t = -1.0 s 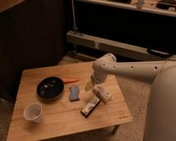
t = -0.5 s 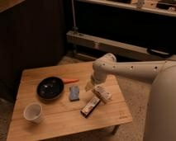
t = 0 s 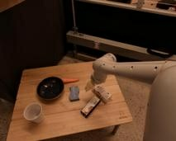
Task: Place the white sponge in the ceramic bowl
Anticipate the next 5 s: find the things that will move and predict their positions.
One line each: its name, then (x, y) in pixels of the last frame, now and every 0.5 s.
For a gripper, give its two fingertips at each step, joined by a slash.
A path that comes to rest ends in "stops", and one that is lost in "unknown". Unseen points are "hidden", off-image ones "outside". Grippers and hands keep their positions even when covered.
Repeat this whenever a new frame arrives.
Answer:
robot's right gripper: (86, 88)/(101, 80) (86, 88)/(101, 80) (84, 88)/(99, 80) (77, 87)/(92, 78) (68, 91)/(83, 82) (63, 96)/(77, 86) (62, 97)/(77, 87) (66, 96)/(80, 87) (67, 96)/(82, 88) (69, 95)/(78, 90) (71, 92)/(73, 91)

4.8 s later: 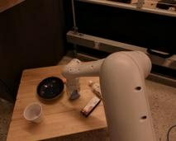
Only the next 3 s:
grey-white sponge: (73, 93) (72, 93) (72, 90) (67, 87) (56, 86) (52, 86) (52, 87)
robot's right gripper: (70, 93)/(74, 91) (71, 92)/(73, 91) (72, 88)/(75, 87) (69, 85)/(71, 84) (55, 83)/(59, 80) (44, 89)/(55, 78) (44, 91)/(57, 79)

